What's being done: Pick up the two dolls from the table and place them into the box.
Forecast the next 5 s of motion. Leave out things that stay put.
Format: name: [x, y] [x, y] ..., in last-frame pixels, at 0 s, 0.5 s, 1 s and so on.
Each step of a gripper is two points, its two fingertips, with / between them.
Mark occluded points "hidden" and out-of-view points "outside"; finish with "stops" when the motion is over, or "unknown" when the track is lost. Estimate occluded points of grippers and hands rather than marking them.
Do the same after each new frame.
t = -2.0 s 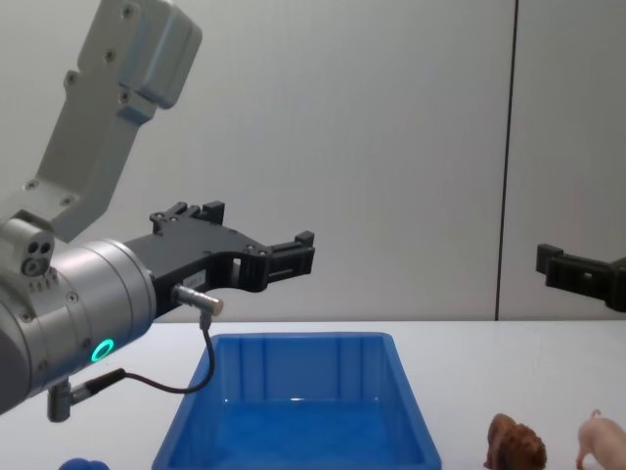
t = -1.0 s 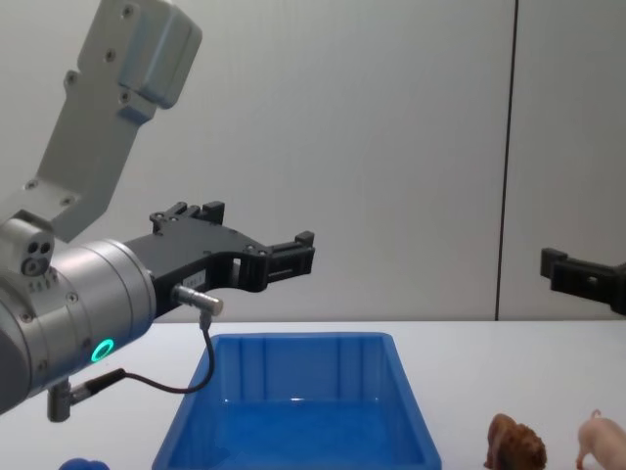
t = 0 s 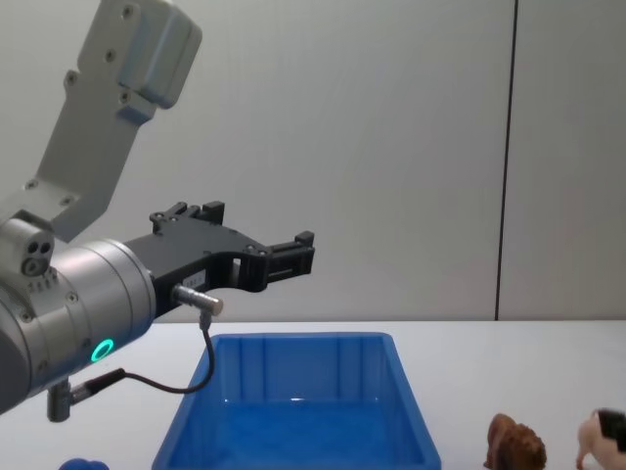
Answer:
pink toy pig: [608, 446] [608, 446] [608, 446] [605, 405] [573, 296] [470, 253] [292, 364] [275, 406] [281, 409] stops
right gripper: [605, 424]/[624, 400] outside outside [599, 446]/[624, 428] [560, 330]/[601, 314] [458, 288]/[494, 275] [360, 309]/[407, 288] [346, 313]/[412, 284] [402, 327]/[471, 298] [453, 380]/[525, 350] [467, 432]/[538, 401]

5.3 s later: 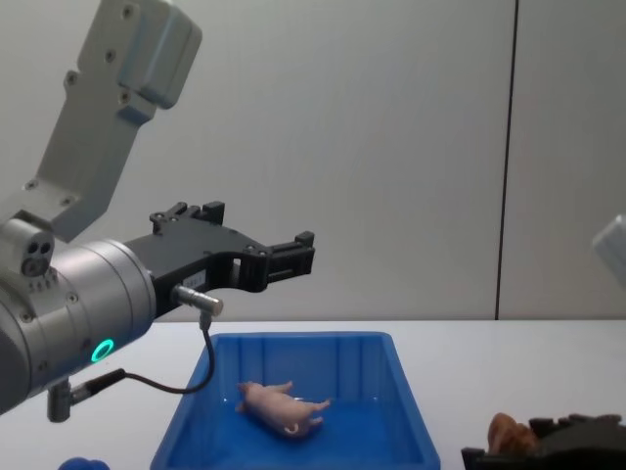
brown toy lion: [515, 449] [509, 442] [512, 397] [472, 285] [397, 265] [274, 463] [271, 468] stops
left gripper: [215, 213]/[306, 246] [215, 213]/[306, 246] [215, 213]/[306, 246] [215, 213]/[306, 246] [215, 213]/[306, 246] [215, 213]/[306, 246] [215, 213]/[306, 246] [209, 215]/[300, 249] [135, 273]/[231, 306] [45, 344]/[147, 377] [4, 412]/[104, 442]
right gripper: [471, 461]/[540, 430] [473, 464]/[516, 446] [477, 420]/[518, 401] [437, 306]/[479, 291] [362, 281]/[405, 266] [315, 324]/[384, 302] [370, 323]/[437, 301] [433, 330]/[502, 310] [454, 333]/[523, 312] [464, 334]/[533, 314] [469, 335]/[538, 314]

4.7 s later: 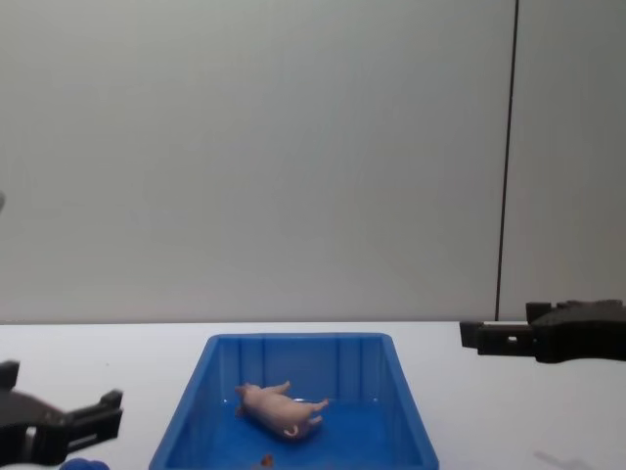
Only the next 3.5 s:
blue toy figure: [84, 468] [84, 468] [82, 468] [112, 418] [142, 369] [176, 341] [222, 402] [249, 439]
left gripper: [9, 373]/[113, 405] [0, 439]/[98, 466] [22, 468]/[72, 468] [67, 419]/[114, 425] [112, 368]/[156, 380] [157, 320]/[203, 339] [202, 283]/[273, 314] [229, 260]/[315, 300]

